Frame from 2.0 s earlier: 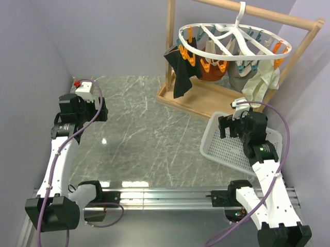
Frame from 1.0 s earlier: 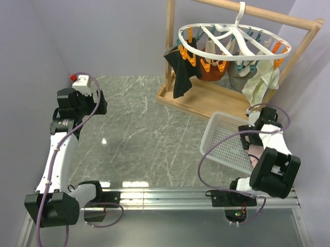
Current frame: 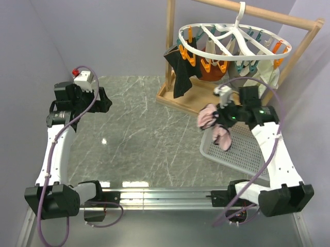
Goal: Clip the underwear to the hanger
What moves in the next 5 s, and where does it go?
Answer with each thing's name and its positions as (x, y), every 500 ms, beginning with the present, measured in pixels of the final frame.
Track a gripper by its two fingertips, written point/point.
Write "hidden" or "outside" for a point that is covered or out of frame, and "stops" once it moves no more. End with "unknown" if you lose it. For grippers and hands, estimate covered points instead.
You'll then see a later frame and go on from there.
pink underwear with navy trim: (214, 127) (164, 136) (150, 147) (150, 147) (150, 146) (145, 135) (144, 140) (144, 142) (146, 143) (146, 143) (145, 140)
robot's left gripper: (94, 101)/(111, 102) (95, 105)/(109, 103) (118, 129)/(127, 130) (126, 142)/(131, 143) (131, 145)/(131, 145) (124, 132)/(124, 132) (113, 133)/(121, 134) (115, 138)/(116, 150) (117, 141)/(116, 151) (123, 144)/(120, 154) (121, 138)/(121, 138)
robot's right gripper: (218, 121)/(218, 121) (161, 137)/(165, 129) (165, 141)/(172, 134) (162, 148)/(168, 143) (162, 143)/(162, 143) (166, 134)/(166, 134) (172, 157)/(174, 150) (165, 155)/(167, 149) (162, 154)/(162, 154) (163, 154)/(163, 154) (165, 149)/(165, 149)

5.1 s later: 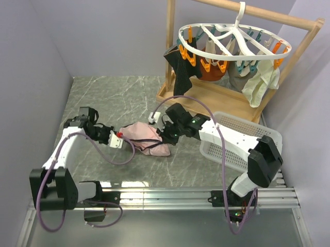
pink underwear with navy trim: (144, 139) (146, 145) (147, 145) (147, 145) (147, 145) (146, 145) (145, 145) (145, 140) (146, 134) (147, 146) (140, 145)
robot's left gripper: (121, 137)/(121, 137) (123, 156)/(123, 156) (123, 155)/(123, 155) (124, 154)/(124, 154) (124, 153)/(124, 153) (125, 149)/(125, 149) (125, 148)/(125, 148) (125, 147)/(125, 147) (116, 114)/(116, 114) (111, 133)/(111, 134) (108, 118)/(117, 120)
robot's right gripper: (163, 143)/(163, 143) (158, 143)/(161, 137) (164, 147)/(169, 141) (164, 147)/(169, 143) (164, 147)/(166, 145) (160, 149)/(164, 145) (161, 150)/(167, 145) (163, 148)/(164, 148) (170, 120)/(170, 120) (168, 137)/(168, 137) (162, 125)/(168, 121)

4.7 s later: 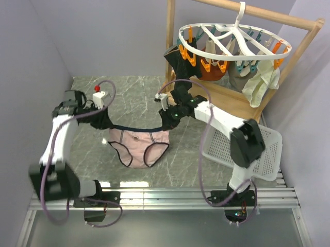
pink underwear with navy trim: (139, 146) (141, 145) (140, 145) (141, 146) (142, 146) (145, 144) stops
robot's left gripper: (111, 124)/(113, 126) (112, 119)/(119, 121) (122, 138)/(126, 137) (120, 131)/(125, 130) (122, 130)/(126, 129) (126, 118)/(133, 117) (118, 71)/(129, 79) (153, 68)/(162, 80) (183, 56)/(189, 65) (191, 53)/(192, 56) (192, 56)/(193, 59)
robot's right gripper: (163, 130)/(163, 129) (159, 124)/(161, 123) (161, 149)/(163, 148) (161, 146)/(163, 144) (164, 141)/(166, 139) (168, 137)/(173, 135) (178, 124)/(187, 113) (187, 99)/(204, 89) (185, 79)/(201, 71) (187, 71)/(204, 62) (186, 70)/(201, 63)

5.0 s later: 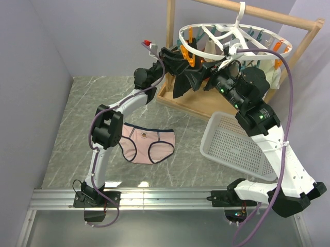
white round clip hanger: (235, 41) (235, 41) (235, 41) (235, 41) (238, 42) (241, 41) (238, 38) (241, 39) (241, 40) (238, 39) (235, 38)
robot's left gripper: (192, 56)/(193, 60) (192, 56)/(193, 60) (192, 54)/(193, 59) (193, 54)/(194, 56) (205, 60)/(206, 62) (207, 63)/(208, 66) (206, 66)/(207, 68) (207, 71)/(208, 73) (207, 68)/(207, 70) (206, 67)/(206, 69) (205, 66)/(205, 68)
robot's right gripper: (186, 70)/(201, 63) (188, 68)/(204, 62) (188, 69)/(204, 63) (189, 69)/(204, 64) (193, 67)/(206, 64) (195, 67)/(209, 64) (188, 68)/(203, 64) (190, 64)/(203, 61) (196, 64)/(209, 61) (195, 70)/(207, 69) (195, 69)/(208, 69)

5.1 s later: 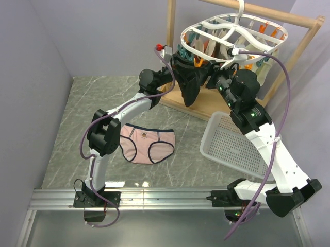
robot's left gripper: (205, 66)/(205, 68) (205, 64)/(205, 66) (205, 65)/(205, 68) (205, 65)/(205, 67) (204, 66)/(205, 68) (205, 67)/(205, 69) (205, 66)/(206, 69) (204, 69)/(206, 77) (174, 83)/(179, 91) (127, 117)/(139, 115) (119, 130)/(133, 129)
robot's right gripper: (196, 67)/(209, 66) (198, 62)/(210, 61) (196, 77)/(208, 75) (193, 74)/(205, 72) (191, 66)/(204, 64) (190, 63)/(203, 63) (193, 60)/(201, 60) (199, 58)/(199, 58) stops

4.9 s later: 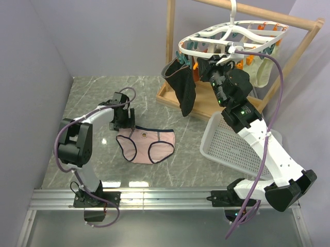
pink underwear with navy trim: (145, 144) (148, 145) (152, 138) (167, 118) (177, 108) (182, 101) (181, 100) (184, 98) (185, 97) (188, 95) (189, 94)
robot's left gripper: (119, 130)/(133, 129) (126, 131)/(136, 131) (142, 125)/(142, 125) (165, 104)/(165, 104) (176, 86)/(176, 86) (187, 84)/(187, 84) (190, 83)/(190, 83) (191, 81)/(191, 81) (193, 77)/(193, 77) (196, 76)/(196, 76) (197, 73)/(197, 73)

